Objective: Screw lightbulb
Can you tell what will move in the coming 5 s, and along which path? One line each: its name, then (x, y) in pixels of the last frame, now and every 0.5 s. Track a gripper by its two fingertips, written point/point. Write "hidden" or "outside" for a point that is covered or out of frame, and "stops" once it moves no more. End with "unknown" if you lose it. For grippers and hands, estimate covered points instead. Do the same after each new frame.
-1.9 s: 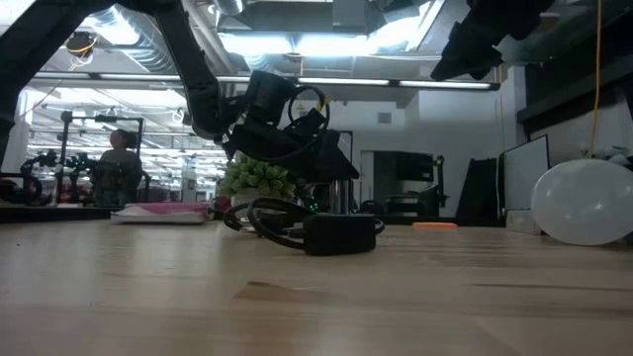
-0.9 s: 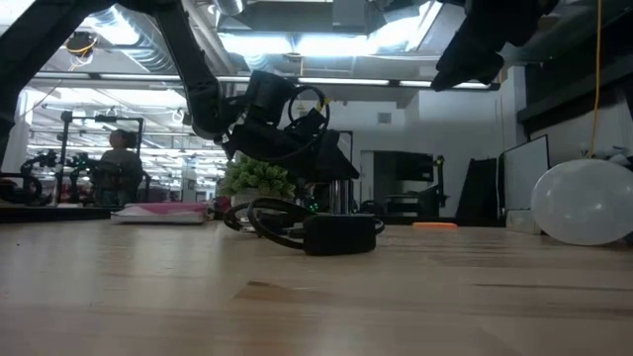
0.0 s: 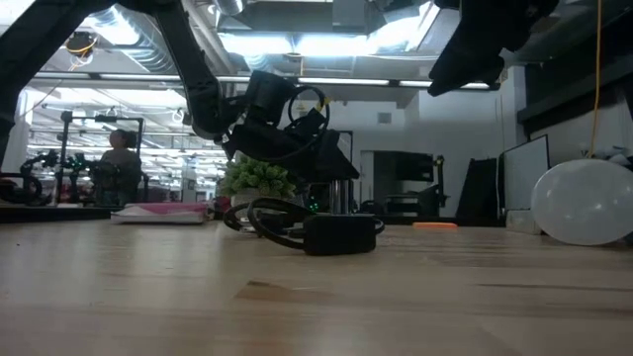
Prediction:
white light bulb: (584, 202) (584, 202) (584, 202) (584, 202) (581, 202) (563, 202) (526, 203) (488, 204) (463, 203) (455, 203) (444, 199)
black power cord with switch box: (312, 228) (312, 228) (312, 228) (312, 228) (311, 229) (307, 230) (302, 230) (297, 231) stops
robot's left gripper: (349, 183)/(357, 180) (349, 183)/(357, 180) (349, 183)/(357, 180) (349, 183)/(357, 180) (351, 183)/(359, 179) (359, 175)/(368, 167) (370, 122)/(377, 112) (370, 99)/(376, 88) stops
robot's right gripper: (437, 57)/(436, 74) (509, 52)/(502, 66) (555, 76)/(543, 86) (596, 98)/(584, 103) (624, 160)/(605, 160) (608, 179)/(589, 181) (571, 207)/(555, 207) (522, 210)/(513, 209) (492, 197)/(488, 197) (500, 219)/(493, 217) (479, 216)/(475, 214)

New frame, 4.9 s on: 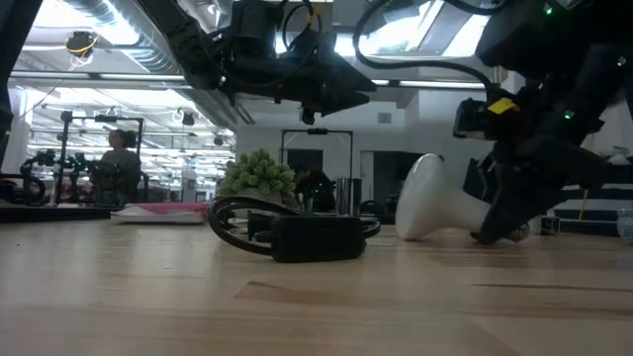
white light bulb: (449, 202) (421, 186) (410, 198) (409, 204) (423, 203) (438, 202) (428, 201) (384, 200) (372, 199) (368, 197) (364, 196)
robot's left gripper: (370, 98)/(376, 88) (374, 90)/(379, 79) (355, 61)/(358, 48) (369, 69)/(375, 57) (398, 123)/(406, 110) (398, 152)/(407, 139) (406, 150)/(415, 135) (382, 184)/(394, 168) (343, 215)/(360, 204) (355, 206)/(372, 194) (347, 218)/(368, 208)
robot's right gripper: (486, 227)/(480, 224) (446, 161)/(449, 159) (444, 128)/(445, 127) (442, 98)/(442, 96) (437, 130)/(438, 129) (419, 164)/(419, 164) (453, 218)/(454, 218) (420, 191)/(420, 193) (407, 187)/(408, 189) (379, 218)/(379, 220) (365, 222)/(366, 224)

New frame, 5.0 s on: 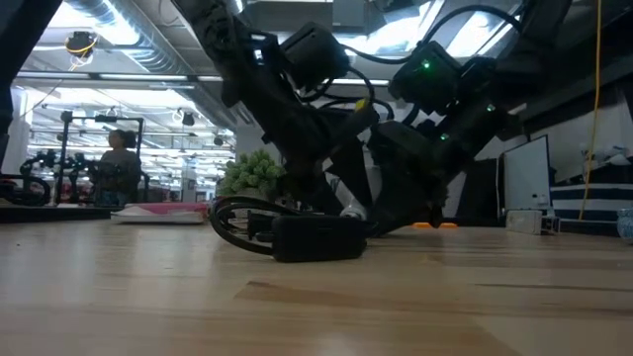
white light bulb: (364, 196) (367, 169) (371, 143) (374, 117) (358, 46) (302, 7) (274, 53) (283, 95) (323, 108) (343, 118) (345, 127)
robot's left gripper: (347, 218)/(368, 208) (348, 226)/(370, 216) (355, 216)/(372, 205) (365, 141)/(378, 125) (354, 70)/(364, 53) (298, 28)/(309, 18) (240, 81)/(254, 73) (297, 120)/(307, 110) (343, 134)/(348, 125) (356, 140)/(362, 133) (353, 150)/(360, 145)
robot's right gripper: (365, 222)/(366, 224) (368, 224)/(369, 225) (391, 200)/(392, 201) (408, 130)/(408, 130) (425, 98)/(426, 99) (446, 114)/(446, 114) (443, 111)/(443, 111) (418, 82)/(418, 83) (397, 86)/(398, 87) (374, 127)/(376, 128) (361, 113)/(362, 114)

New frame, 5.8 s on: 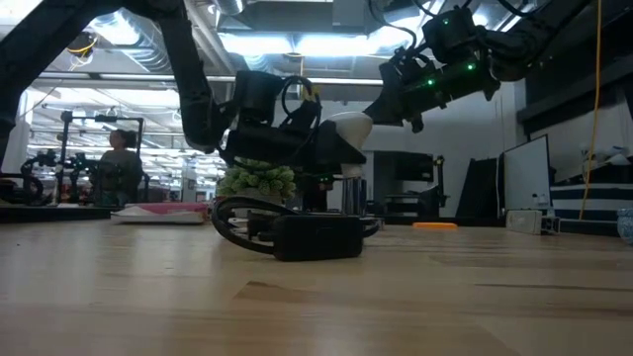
robot's right gripper: (359, 111)/(360, 112) (366, 118)/(367, 118) (366, 117)/(367, 118) (369, 118)/(370, 119) (383, 145)/(384, 145) (395, 172)/(396, 172) (379, 190)/(379, 190) (378, 208)/(379, 208) (383, 218)/(384, 219) (381, 191)/(382, 191) (384, 104)/(385, 105)

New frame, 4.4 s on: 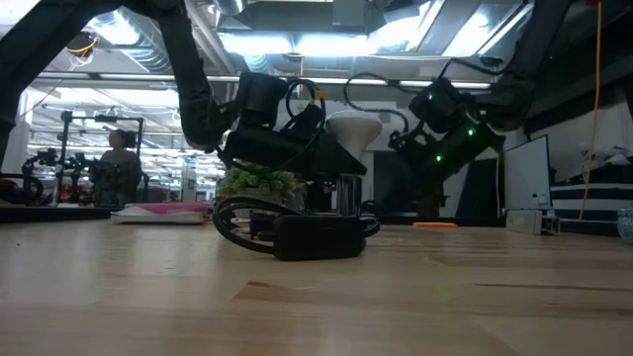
white light bulb: (353, 140) (353, 140) (353, 140) (352, 140) (350, 141) (347, 141) (345, 139) stops
chrome lamp socket base: (348, 207) (348, 207) (348, 207) (348, 207) (347, 207) (342, 207) (336, 207) (334, 207) stops
black power cord with switch box: (297, 231) (297, 231) (297, 231) (297, 231) (297, 231) (279, 230) (215, 227) (194, 225) (189, 224) (184, 224) (182, 223)
robot's left gripper: (360, 173)/(367, 171) (360, 173)/(367, 171) (360, 173)/(367, 170) (360, 172)/(367, 170) (360, 171)/(367, 169) (356, 165)/(363, 162) (351, 165)/(358, 162) (353, 168)/(360, 166) (352, 169)/(359, 165) (347, 177)/(354, 173) (345, 177)/(353, 173)
robot's right gripper: (381, 201)/(381, 201) (383, 124)/(384, 124) (373, 93)/(373, 94) (351, 93)/(352, 94) (347, 111)/(347, 112) (346, 111)/(346, 112) (346, 111)/(346, 112) (343, 104)/(344, 105) stops

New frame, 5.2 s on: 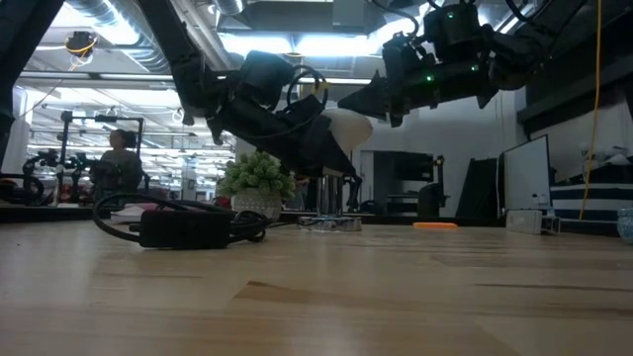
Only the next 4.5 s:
white light bulb: (340, 138) (340, 138) (339, 138) (341, 139) (344, 140) (346, 140) (347, 140) (346, 140) (350, 141) (354, 141)
chrome lamp socket base: (329, 207) (328, 207) (326, 207) (331, 207) (338, 207) (343, 207) (343, 207) (340, 207) (343, 207) (347, 208)
robot's left gripper: (343, 178)/(354, 173) (331, 162)/(340, 157) (305, 174)/(313, 169) (301, 200)/(311, 200) (312, 190)/(323, 190) (321, 186)/(333, 185) (316, 190)/(328, 189) (306, 188)/(316, 187) (320, 180)/(331, 178) (324, 178)/(335, 177)

